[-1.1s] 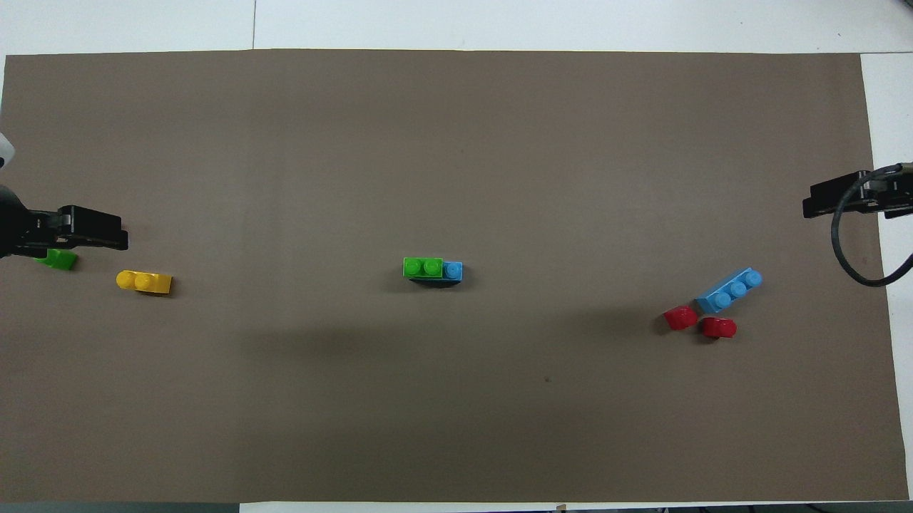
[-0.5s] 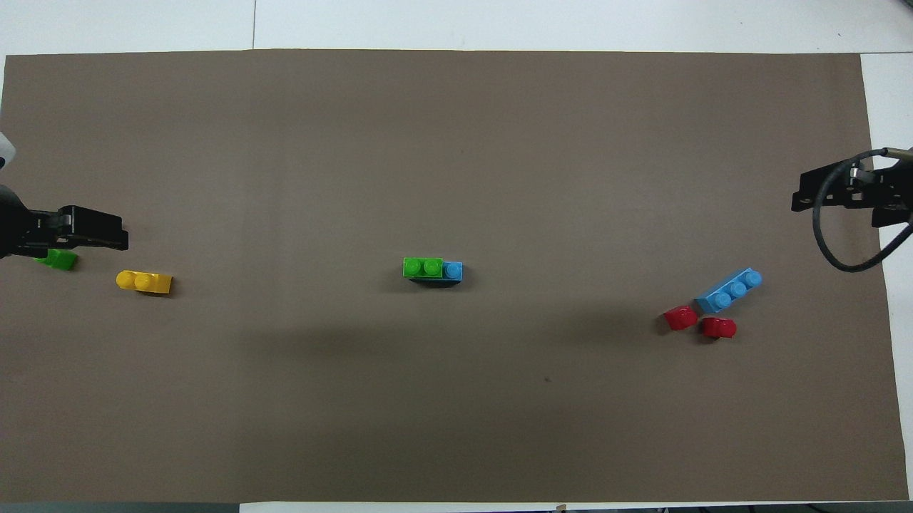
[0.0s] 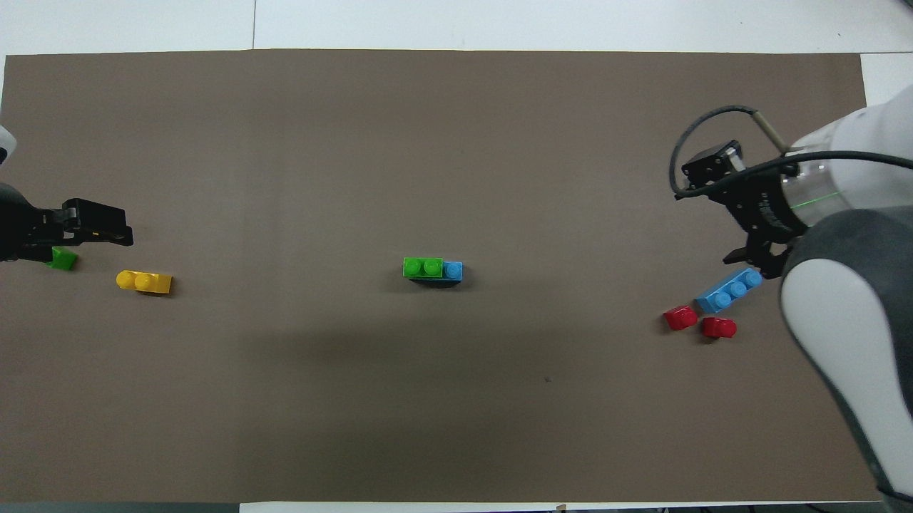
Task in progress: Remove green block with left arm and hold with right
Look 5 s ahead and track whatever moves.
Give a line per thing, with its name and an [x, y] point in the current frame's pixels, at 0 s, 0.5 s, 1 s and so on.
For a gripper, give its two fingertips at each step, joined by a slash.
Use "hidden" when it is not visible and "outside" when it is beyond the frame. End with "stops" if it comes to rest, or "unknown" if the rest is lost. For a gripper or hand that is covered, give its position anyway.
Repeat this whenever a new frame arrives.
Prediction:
robot's left gripper: [124, 235]/[48, 251] [199, 225]/[133, 266] [292, 225]/[260, 289] [361, 237]/[356, 300] [388, 236]/[392, 293] [401, 240]/[407, 295] [409, 244]/[417, 296] [410, 241]/[418, 293] [410, 240]/[417, 290] [409, 252]/[412, 271] [408, 250]/[411, 269]
robot's right gripper: [726, 254]/[680, 196] [605, 274]/[590, 211] [531, 274]/[528, 215] [499, 281]/[497, 226] [473, 284]/[474, 231] [457, 288]/[458, 237] [452, 289]/[452, 244] [452, 273]/[453, 255] stops

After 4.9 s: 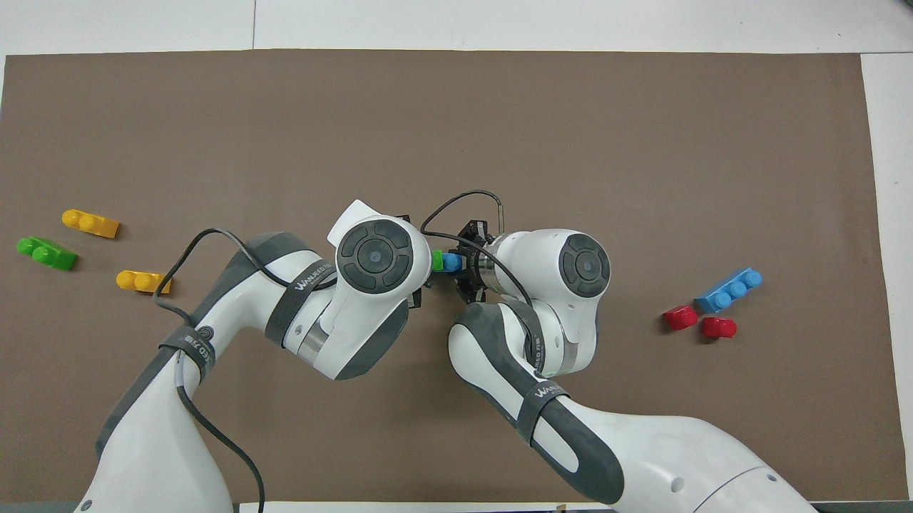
green block: [424, 261] [397, 252] [295, 235] [187, 232] [162, 219] [171, 207] [184, 201] stops
long blue block: [434, 264] [447, 258] [582, 221] [669, 233] [672, 244] stops
robot's left gripper: [409, 251]/[412, 270] [384, 243]/[387, 264] [283, 221]/[282, 244] [174, 216]/[168, 238] [147, 202]/[141, 222] [165, 189]/[158, 207] [177, 185]/[169, 202] [174, 160]/[147, 202] [142, 167]/[93, 203] [113, 201]/[43, 223] [91, 243]/[10, 253]
robot's right gripper: [452, 271]/[453, 253] [459, 266]/[459, 248] [592, 228]/[589, 208] [686, 237]/[681, 219] [686, 249]/[681, 231] [696, 259]/[685, 217] [736, 244]/[714, 193] [818, 227]/[760, 189] [880, 209]/[802, 197] stops

